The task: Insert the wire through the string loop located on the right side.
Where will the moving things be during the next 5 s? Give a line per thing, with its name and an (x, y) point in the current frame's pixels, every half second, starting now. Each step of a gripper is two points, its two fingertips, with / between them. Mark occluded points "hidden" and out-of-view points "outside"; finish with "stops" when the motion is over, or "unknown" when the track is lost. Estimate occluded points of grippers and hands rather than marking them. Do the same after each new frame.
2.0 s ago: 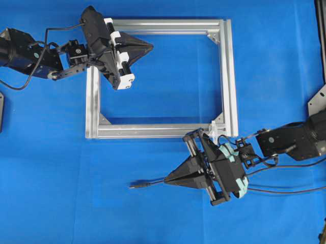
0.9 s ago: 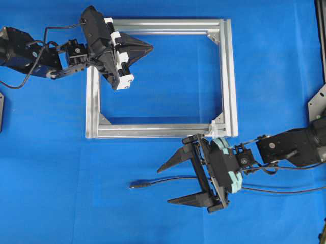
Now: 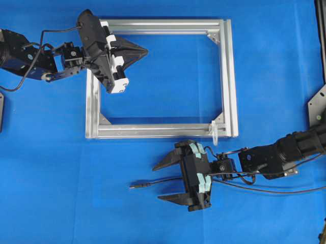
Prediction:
black wire with plug: (228, 184) (228, 185) (228, 186) (227, 185) (227, 185) (228, 185) (230, 185) (254, 172) (276, 159) (274, 143) (272, 131)
robot's right gripper: (156, 199)/(153, 171) (156, 185)/(156, 185) (156, 186)/(156, 185) (158, 189)/(157, 188) (158, 189)/(158, 188) (158, 189)/(158, 188) (162, 188)/(162, 188) (211, 177)/(211, 176) (257, 162)/(257, 161) (253, 142)/(252, 141) (250, 134)/(250, 133)

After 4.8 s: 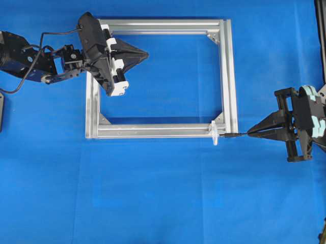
black wire with plug: (273, 132) (272, 131) (272, 131) (272, 131) (268, 132) (264, 134) (259, 135) stops
robot's left gripper: (146, 54)/(147, 56) (146, 54)/(147, 56) (146, 54)/(147, 56) (146, 54)/(147, 56) (146, 55)/(147, 57) (146, 54)/(147, 56) (146, 54)/(147, 56) (152, 75)/(153, 77) (151, 133)/(151, 135) (165, 135)/(165, 138) (205, 133)/(205, 135)
robot's right gripper: (250, 134)/(250, 133) (250, 132)/(250, 131) (250, 132)/(250, 131) (249, 131)/(249, 131) (249, 131)/(249, 130) (235, 131)/(235, 130) (221, 132)/(221, 132) stops

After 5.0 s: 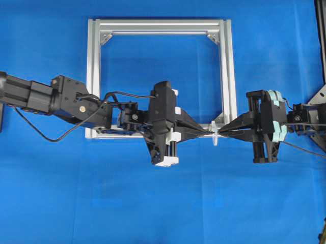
black wire with plug: (259, 135) (259, 135) (259, 135) (259, 135) (259, 135) (259, 135) (259, 135) (256, 134) (241, 137) (214, 141) (200, 138)
robot's left gripper: (205, 133)/(205, 136) (205, 122)/(206, 146) (203, 119)/(204, 152) (203, 120)/(204, 152) (203, 120)/(204, 151) (203, 124)/(204, 148) (203, 133)/(204, 138) (203, 133)/(203, 138) (171, 128)/(171, 133) (109, 126)/(109, 131) (78, 124)/(78, 129)
robot's right gripper: (221, 132)/(221, 132) (220, 133)/(220, 132) (220, 132)/(220, 132) (220, 132)/(220, 132) (220, 132)/(220, 132) (220, 132)/(220, 132) (220, 133)/(220, 132) (221, 150)/(220, 116) stops

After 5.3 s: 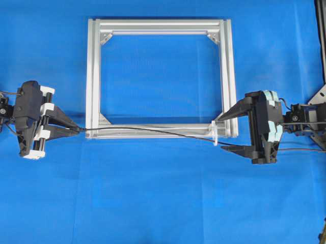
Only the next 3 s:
black wire with plug: (198, 138) (201, 134) (203, 134) stops
robot's left gripper: (76, 127)/(75, 132) (75, 116)/(71, 145) (78, 116)/(74, 145) (78, 111)/(73, 142) stops
robot's right gripper: (220, 150)/(219, 117) (221, 151)/(220, 117) (223, 151)/(221, 117) (230, 147)/(227, 111) stops

